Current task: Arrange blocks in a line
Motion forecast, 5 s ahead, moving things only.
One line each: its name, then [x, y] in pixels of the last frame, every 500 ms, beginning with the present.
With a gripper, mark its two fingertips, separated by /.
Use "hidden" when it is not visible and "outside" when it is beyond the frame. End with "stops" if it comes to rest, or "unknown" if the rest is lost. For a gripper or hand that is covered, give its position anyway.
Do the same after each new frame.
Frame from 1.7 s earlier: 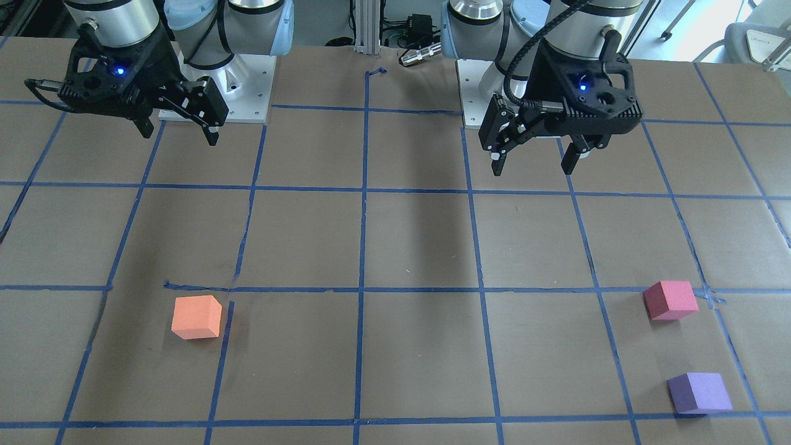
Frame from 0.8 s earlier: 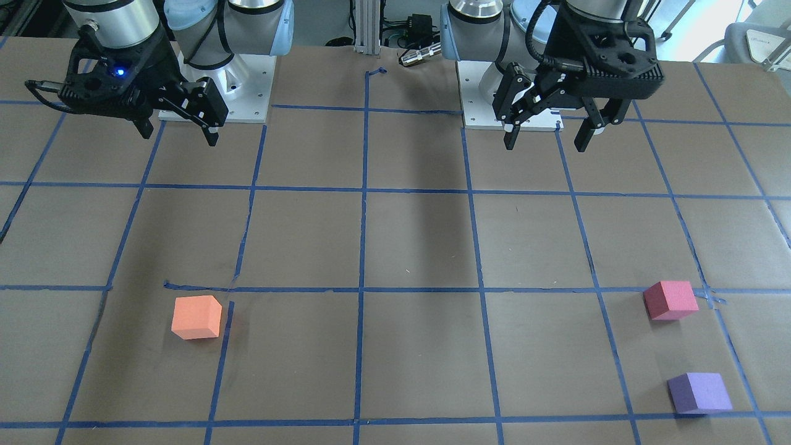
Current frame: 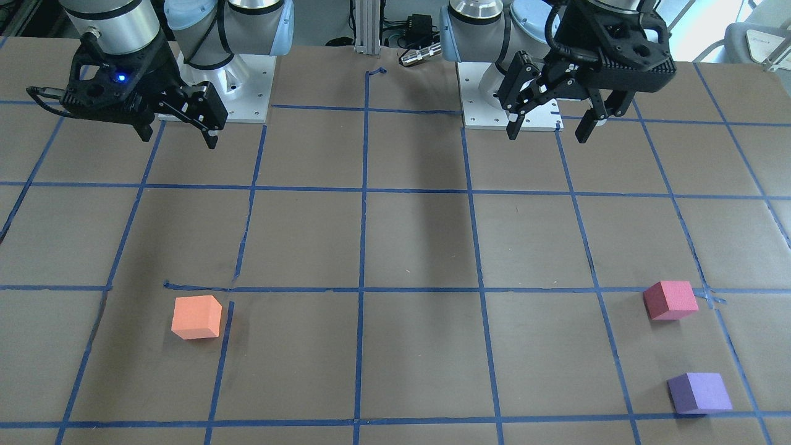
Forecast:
orange block: [196, 316] [196, 316] [196, 316] [196, 316] [196, 316] [196, 316] [196, 318] [196, 320] [196, 323] [243, 326] [311, 328]
robot's right gripper: [211, 144]/[150, 138] [200, 152]/[138, 143] [204, 213]/[145, 210] [206, 267]/[151, 265] [210, 293]/[158, 291] [215, 302]/[165, 300] [219, 308]/[170, 306] [219, 318]/[172, 316] [212, 323]/[181, 321] [248, 322]/[215, 321] [325, 322]/[292, 321]

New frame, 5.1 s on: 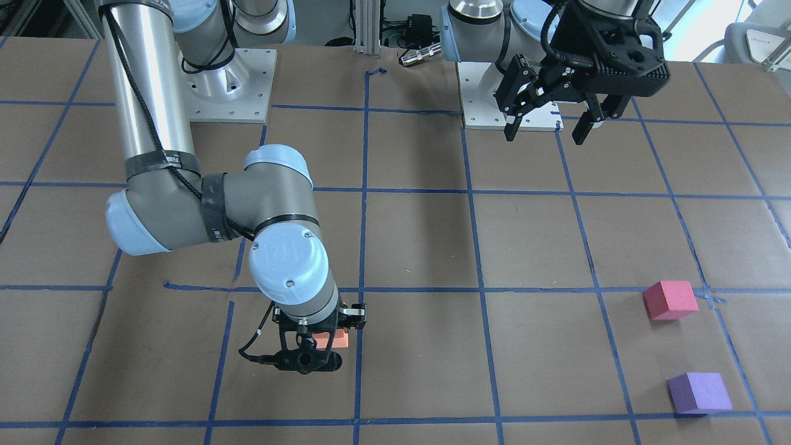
orange block: [329, 329] [350, 330] [370, 331] [381, 332] stops
robot's left gripper: [573, 142]/[511, 139] [573, 142]/[512, 139] [574, 142]/[512, 139] [574, 141]/[512, 138] [574, 141]/[512, 138] [574, 140]/[512, 138] [565, 154]/[505, 151] [543, 184]/[489, 183] [530, 232]/[478, 232] [499, 285]/[447, 286] [443, 320]/[392, 323]
robot's right gripper: [342, 325]/[310, 325] [375, 330]/[344, 330] [387, 329]/[357, 329] [397, 330]/[367, 331] [407, 328]/[361, 330] [401, 321]/[351, 322] [347, 292]/[290, 295] [292, 219]/[229, 222] [256, 170]/[191, 174] [236, 161]/[170, 164] [196, 169]/[131, 171]

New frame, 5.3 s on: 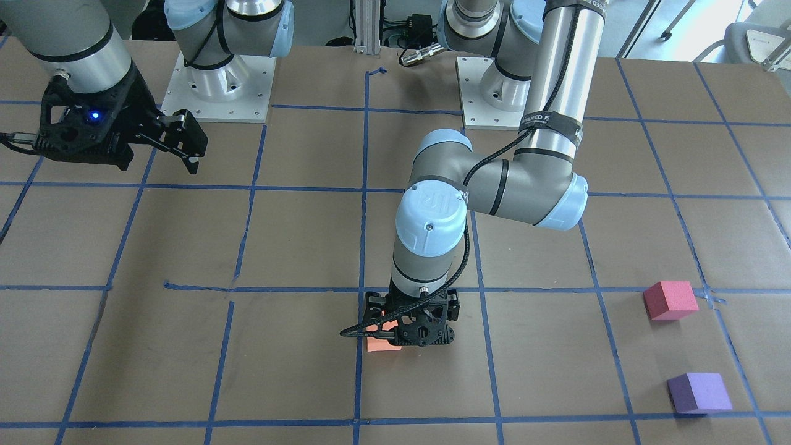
orange block: [384, 330] [384, 330] [384, 330] [384, 330] [384, 330] [384, 330] [398, 333] [417, 337] [480, 335] [583, 329] [686, 322]
robot's left gripper: [431, 325]/[381, 327] [425, 320]/[373, 319] [418, 324]/[369, 324] [412, 323]/[364, 325] [409, 324]/[363, 327] [406, 327]/[365, 330] [399, 328]/[371, 330] [406, 329]/[377, 332] [490, 327]/[460, 331] [609, 322]/[578, 324] [710, 318]/[680, 317]
robot's right gripper: [192, 169]/[128, 166] [193, 154]/[128, 148] [212, 146]/[146, 144] [214, 148]/[149, 145] [214, 149]/[149, 146] stops

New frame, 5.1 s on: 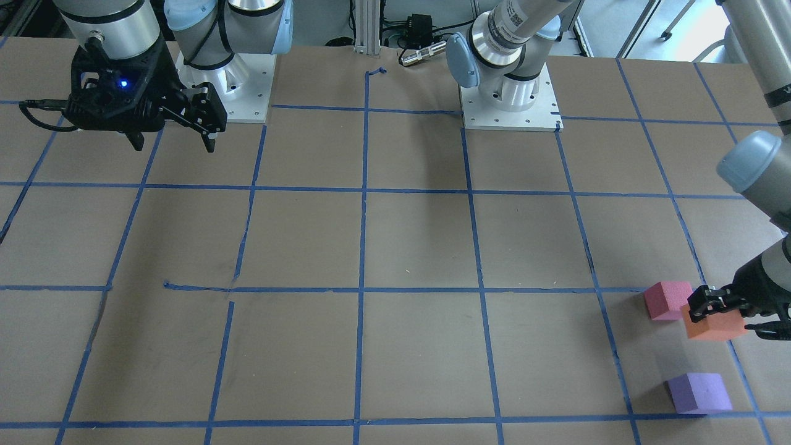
orange block: [713, 320] [721, 329] [718, 335] [711, 339] [702, 341] [693, 344] [688, 347] stops
robot's left gripper: [723, 319]/[693, 318] [730, 327]/[702, 327] [724, 334]/[697, 334] [719, 339]/[691, 338] [711, 342]/[683, 341] [702, 345]/[675, 344] [695, 347]/[669, 347] [702, 347]/[664, 346] [708, 346]/[665, 345] [736, 308]/[687, 305] [770, 223]/[712, 219]

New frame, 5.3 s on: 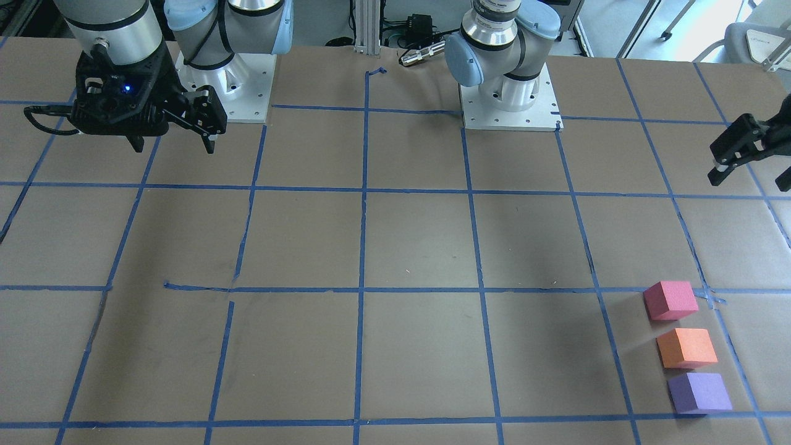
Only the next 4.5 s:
robot's left gripper: [773, 188]/[712, 184] [692, 188]/[630, 188] [581, 185]/[518, 188] [565, 170]/[501, 172] [556, 166]/[492, 167] [554, 163]/[491, 163] [552, 164]/[489, 163] [545, 165]/[482, 162] [542, 165]/[480, 161] [551, 164]/[487, 162]

